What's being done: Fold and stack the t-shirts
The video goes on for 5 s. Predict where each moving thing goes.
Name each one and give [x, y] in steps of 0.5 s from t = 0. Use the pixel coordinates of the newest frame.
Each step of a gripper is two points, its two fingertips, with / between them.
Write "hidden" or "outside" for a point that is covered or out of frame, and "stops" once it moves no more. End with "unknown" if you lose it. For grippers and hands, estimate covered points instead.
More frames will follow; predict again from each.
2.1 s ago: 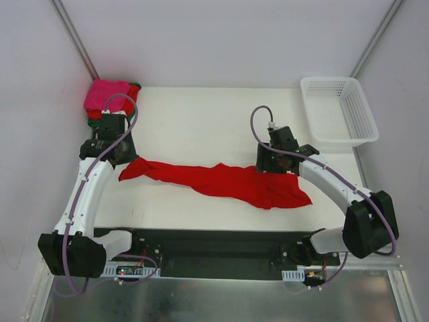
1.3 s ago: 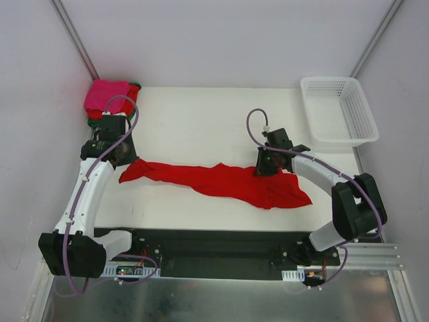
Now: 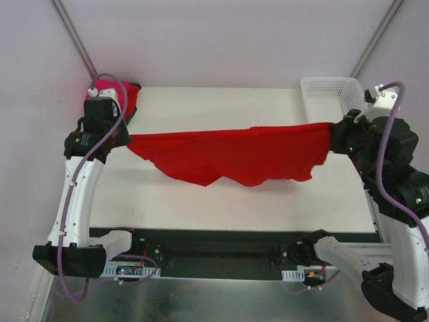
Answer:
red t-shirt: [236, 153] [242, 163] [247, 178] [251, 179] [255, 182] stops
robot's left gripper: [124, 136]/[124, 136] [129, 139]/[130, 139] [151, 156]/[152, 156] [168, 159]/[168, 159] [154, 155]/[172, 149] [159, 159]/[176, 153] [163, 167]/[178, 161] [171, 166]/[185, 160] [172, 167]/[185, 162] [175, 168]/[182, 165] [175, 169]/[181, 167]
robot's right gripper: [333, 125]/[333, 125] [336, 131]/[336, 131] [311, 154]/[311, 154] [308, 154]/[308, 154] [308, 158]/[308, 158] [304, 160]/[304, 160] stops

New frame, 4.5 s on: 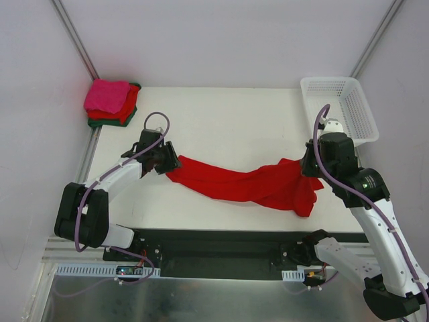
robot's left gripper: [175, 168]/[182, 165] [175, 169]/[181, 167] [174, 170]/[180, 168] [174, 173]/[179, 171] [174, 173]/[179, 171] [175, 170]/[180, 169] [175, 169]/[180, 168] [176, 171]/[180, 170] [179, 170]/[179, 170] [177, 166]/[177, 166] [162, 142]/[162, 142]

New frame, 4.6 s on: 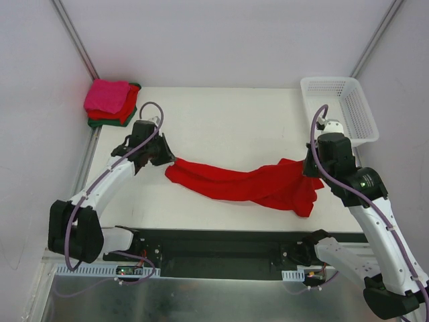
red t-shirt: [253, 184] [244, 179] [240, 168] [238, 154] [231, 159] [226, 172] [237, 157] [235, 157] [217, 174] [232, 148] [243, 147]
robot's left gripper: [175, 158]/[175, 158] [158, 141]/[158, 141] [145, 123]/[145, 123] [136, 107]/[136, 107] [114, 101]/[114, 101] [106, 110]/[107, 110] [119, 97]/[119, 97] [65, 125]/[66, 125] [61, 109]/[62, 109] [110, 93]/[110, 93] [39, 116]/[39, 116]
robot's right gripper: [305, 162]/[305, 162] [309, 162]/[309, 162] [326, 151]/[326, 151] [341, 137]/[341, 137] [354, 140]/[354, 140] [358, 140]/[358, 140] [334, 115]/[334, 115] [401, 132]/[401, 132] [368, 113]/[368, 113] [321, 104]/[321, 104] [414, 117]/[414, 117]

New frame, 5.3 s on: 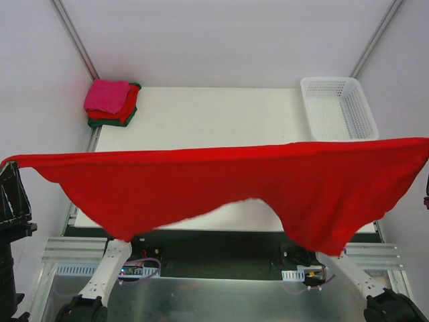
red t-shirt: [228, 184] [214, 195] [216, 181] [218, 171] [219, 166] stops
robot's left gripper: [5, 156]/[5, 156] [79, 101]/[79, 100] [129, 123]/[129, 123] [130, 113]/[130, 113] [136, 112]/[136, 112] [146, 102]/[146, 102] [145, 95]/[166, 96] [151, 109]/[173, 108] [160, 129]/[183, 127] [156, 157]/[178, 155] [160, 164]/[182, 163]
robot's right gripper: outside [350, 103]/[350, 103] [298, 118]/[298, 118] [292, 117]/[292, 117] [290, 111]/[290, 111] [286, 103]/[286, 103] [279, 101]/[300, 98] [253, 116]/[275, 112] [260, 137]/[285, 134] [259, 173]/[283, 173] [258, 193]/[272, 193]

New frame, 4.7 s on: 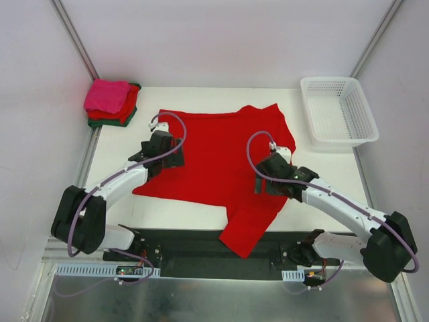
red t-shirt: [220, 164] [220, 164] [220, 164] [222, 163] [226, 161] stops
robot's left gripper: [158, 160]/[180, 159] [160, 164]/[182, 163] [160, 164]/[181, 163] [158, 162]/[180, 161] [156, 163]/[179, 162] [155, 163]/[177, 161] [153, 187]/[174, 182] [147, 191]/[168, 183] [143, 192]/[164, 183] [143, 195]/[164, 186] [143, 196]/[164, 187]
robot's right gripper: [259, 188]/[281, 189] [257, 191]/[270, 192] [263, 192]/[266, 192] [266, 185]/[268, 185] [275, 179]/[277, 179] [268, 167]/[280, 167] [270, 200]/[284, 202] [268, 224]/[281, 226] [261, 233]/[275, 234] [259, 238]/[275, 239] [257, 240]/[271, 241]

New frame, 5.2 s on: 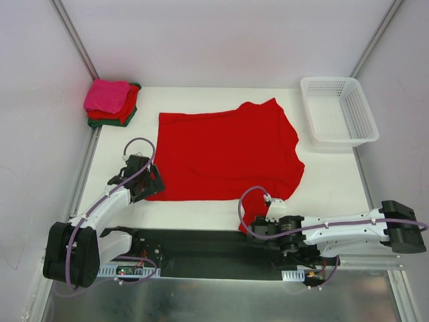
robot's left gripper: [145, 195]/[162, 188] [146, 194]/[162, 188] [146, 195]/[162, 188] [146, 195]/[162, 188] [152, 193]/[157, 191] [155, 192]/[155, 192] [153, 179]/[153, 179] [145, 174]/[145, 174] [139, 172]/[140, 172] [138, 165]/[138, 165] [140, 161]/[140, 161]
robot's right gripper: [257, 240]/[271, 241] [261, 241]/[268, 241] [265, 241]/[265, 241] [265, 239]/[265, 239] [267, 236]/[267, 236] [266, 234]/[266, 234] [274, 217]/[274, 217] [274, 203]/[274, 203] [282, 187]/[282, 187] [295, 175]/[295, 175] [311, 168]/[311, 168]

